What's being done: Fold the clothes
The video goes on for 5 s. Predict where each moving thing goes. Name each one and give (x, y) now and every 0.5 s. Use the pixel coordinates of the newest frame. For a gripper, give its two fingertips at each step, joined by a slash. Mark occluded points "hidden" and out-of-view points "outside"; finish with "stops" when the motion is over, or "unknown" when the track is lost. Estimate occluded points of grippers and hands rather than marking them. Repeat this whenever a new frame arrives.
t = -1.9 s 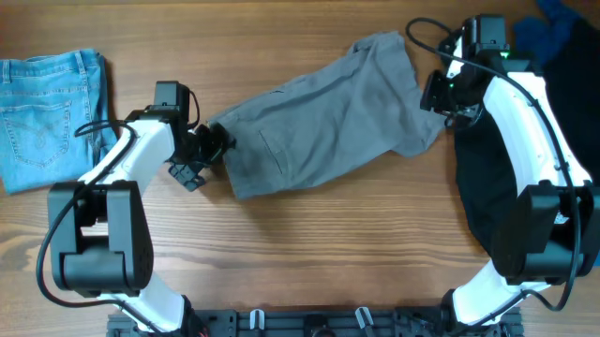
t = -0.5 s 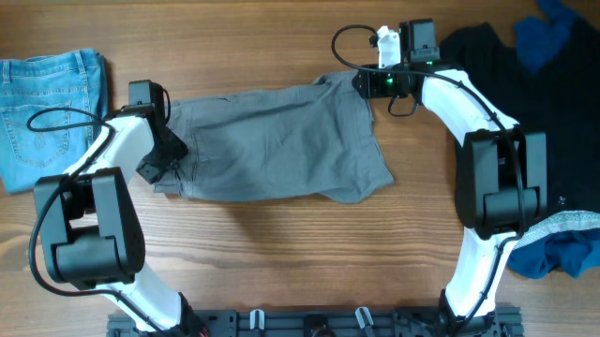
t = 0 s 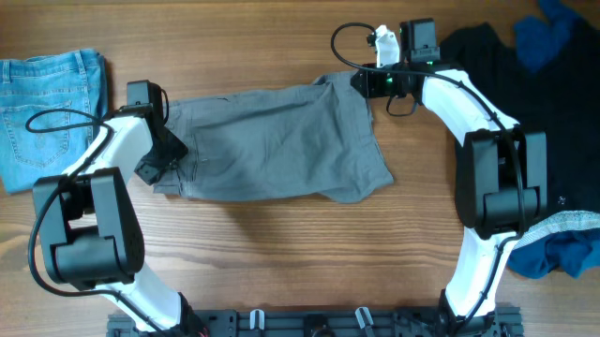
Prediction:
grey shorts: (281, 143) (283, 139) (284, 124) (281, 125) (279, 125) (279, 125) (307, 129) (328, 133) (317, 136) (306, 140) (287, 139)
robot's left gripper: (156, 176)/(175, 159) (155, 177)/(175, 159) (159, 174)/(178, 156) (157, 176)/(177, 152) (147, 168)/(173, 132) (159, 172)/(184, 138) (166, 164)/(179, 147) (177, 161)/(201, 134) (223, 146)/(248, 128) (230, 151)/(231, 151) (200, 126)/(200, 126)
robot's right gripper: (351, 81)/(358, 80) (358, 43)/(359, 43) (364, 14)/(365, 14) (364, 60)/(386, 59) (370, 114)/(389, 116) (351, 109)/(374, 112) (394, 134)/(396, 134) (427, 151)/(436, 154) (436, 117)/(459, 126) (388, 113)/(389, 114) (271, 166)/(272, 166)

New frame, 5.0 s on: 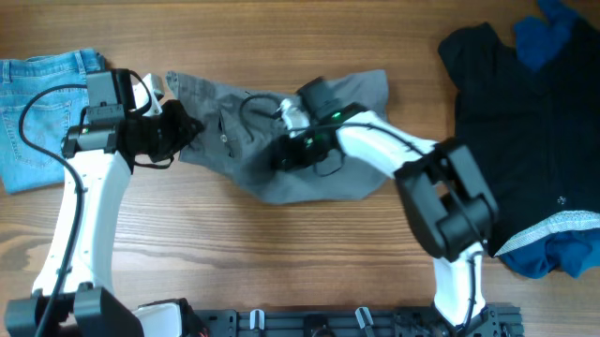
grey shorts: (287, 139) (267, 146) (292, 148) (308, 152) (306, 149) (305, 157) (305, 172) (304, 186) (304, 189) (311, 191) (247, 155)
robot's left gripper: (200, 126)/(200, 126) (201, 116)/(202, 116) (239, 114)/(240, 114) (320, 123)/(325, 121) (295, 103)/(308, 97) (257, 100)/(276, 91) (245, 152)/(262, 145) (234, 197)/(257, 187) (235, 168)/(274, 167) (269, 182)/(284, 182) (277, 186)/(277, 186)
robot's right gripper: (271, 166)/(272, 166) (260, 181)/(261, 181) (352, 132)/(353, 132) (353, 152)/(355, 152) (370, 149)/(372, 150) (329, 135)/(337, 135) (343, 160)/(356, 159) (373, 130)/(386, 129) (374, 139)/(390, 141) stops

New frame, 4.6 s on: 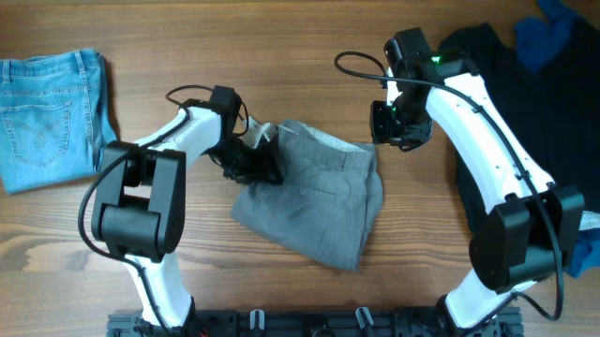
grey shorts: (313, 192) (230, 146) (147, 100) (79, 83) (71, 91) (75, 97) stops
robot's left gripper: (271, 184)/(283, 183) (275, 186)/(276, 186) (122, 78)/(122, 78) (24, 80)/(25, 80) outside/(14, 88) (81, 90)/(122, 70) (183, 175)/(228, 164) (162, 183)/(211, 174) (148, 185)/(201, 178) stops
robot's right gripper: (374, 140)/(390, 142) (374, 141)/(391, 143) (374, 141)/(391, 143) (374, 142)/(391, 143) (374, 142)/(391, 143) (353, 120)/(391, 127) (391, 144)/(434, 157) (414, 140)/(462, 143) (414, 151)/(462, 156) (412, 149)/(459, 154) (426, 177)/(478, 169)

